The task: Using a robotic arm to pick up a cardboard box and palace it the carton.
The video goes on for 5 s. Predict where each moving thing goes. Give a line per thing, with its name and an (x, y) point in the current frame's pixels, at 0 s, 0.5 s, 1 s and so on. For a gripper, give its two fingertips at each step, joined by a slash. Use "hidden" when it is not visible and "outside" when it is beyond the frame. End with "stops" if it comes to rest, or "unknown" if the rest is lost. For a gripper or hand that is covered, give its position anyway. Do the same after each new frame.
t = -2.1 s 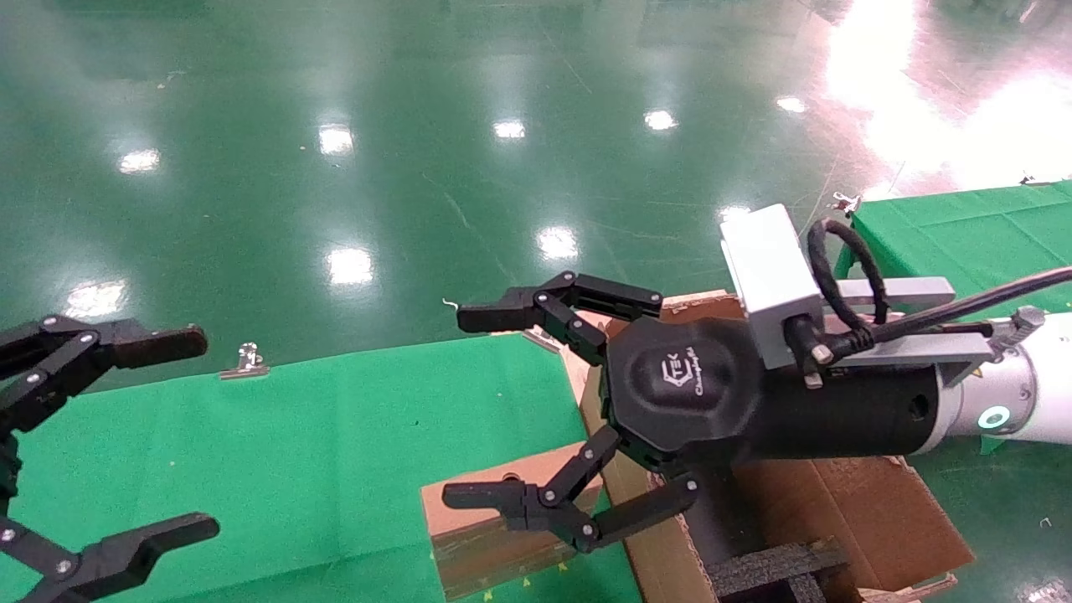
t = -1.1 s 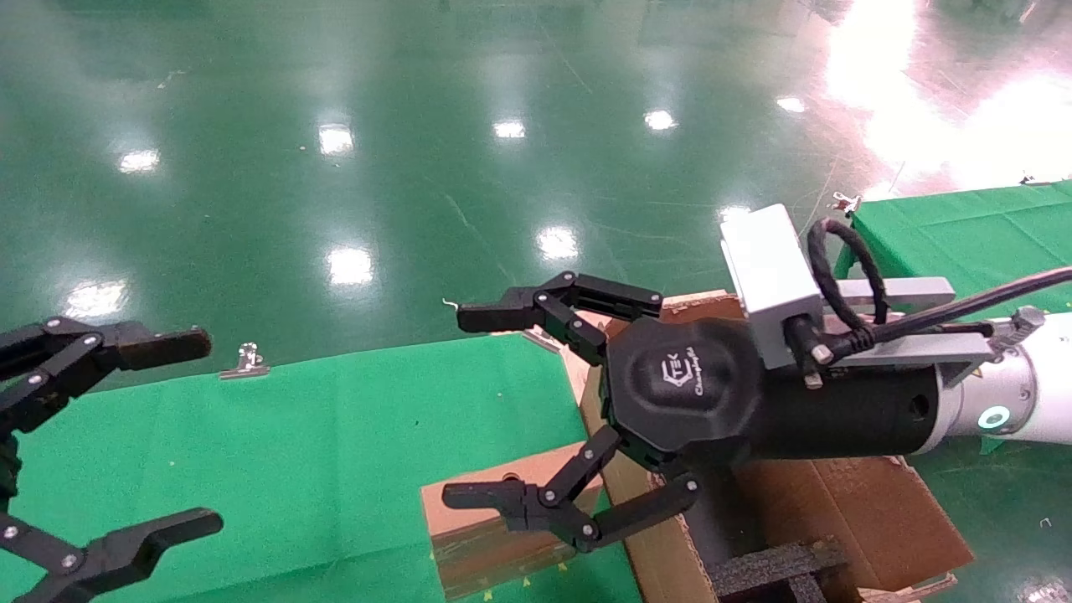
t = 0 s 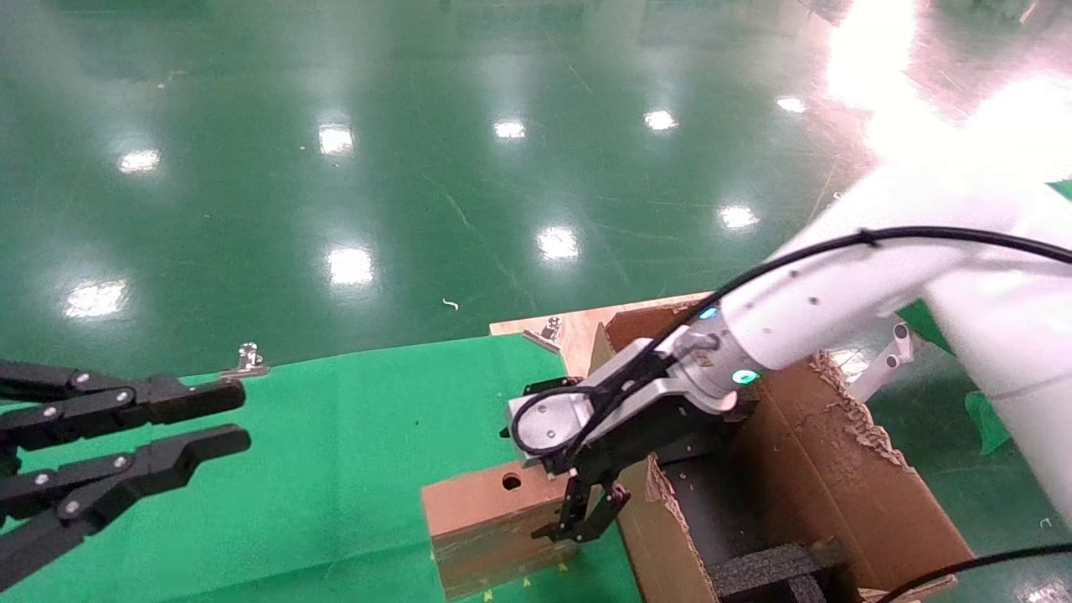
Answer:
small cardboard box: (509, 519) (509, 519) (509, 519) (509, 519) (496, 457) (523, 296) (637, 285) (796, 350) (819, 358) (839, 402) (856, 423)
robot's left gripper: (112, 481)/(110, 428) (115, 461)/(114, 444) (113, 474)/(112, 432) (99, 515)/(95, 403) (73, 552)/(71, 384) (66, 561)/(65, 380) stops
robot's right gripper: (532, 531)/(507, 450) (551, 521)/(519, 450) (547, 521)/(517, 454) (537, 514)/(517, 468) (524, 433)/(516, 409) (545, 268)/(540, 244) (679, 245)/(677, 222) (827, 321)/(827, 300) (846, 343)/(848, 324) (858, 368)/(870, 358) (875, 392)/(890, 387)

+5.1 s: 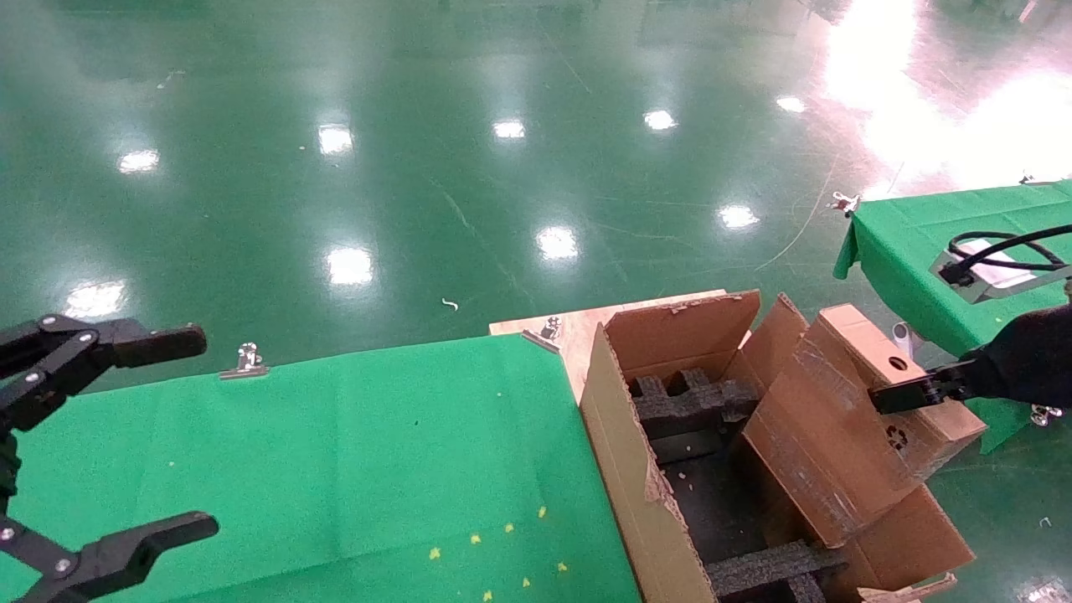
small cardboard box: (859, 425) (851, 423) (840, 424) (827, 427) (807, 435) (790, 448) (784, 461) (782, 466) (781, 464) (777, 474) (772, 487)
robot's right gripper: (875, 391)/(890, 386) (869, 389)/(884, 384) (857, 399)/(871, 394) (839, 395)/(853, 391) (806, 401)/(818, 397) (788, 427)/(800, 424) (782, 456)/(792, 453) (779, 464)/(789, 461) (776, 456)/(792, 450) (756, 406)/(792, 397) (665, 299)/(714, 291)

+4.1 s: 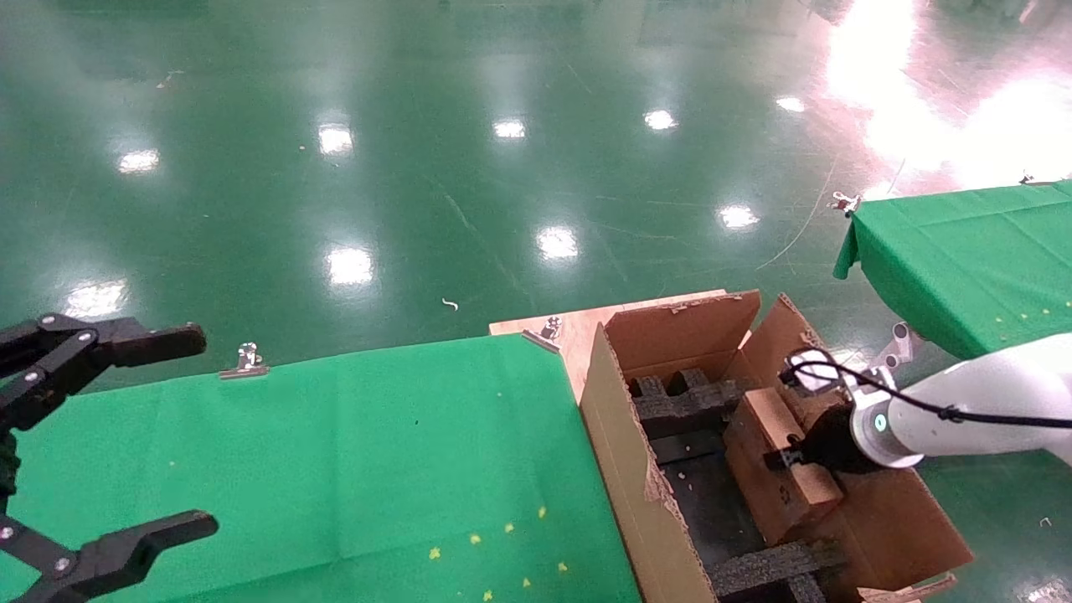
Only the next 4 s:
small cardboard box: (781, 464) (776, 477) (771, 489) (767, 499) stops
robot's right gripper: (774, 452)/(794, 446) (744, 382)/(783, 372) (646, 293)/(696, 285) (612, 299)/(662, 292) (552, 339)/(597, 315) (496, 383)/(532, 332) (461, 428)/(484, 338) (459, 471)/(468, 334) (461, 480)/(469, 333)

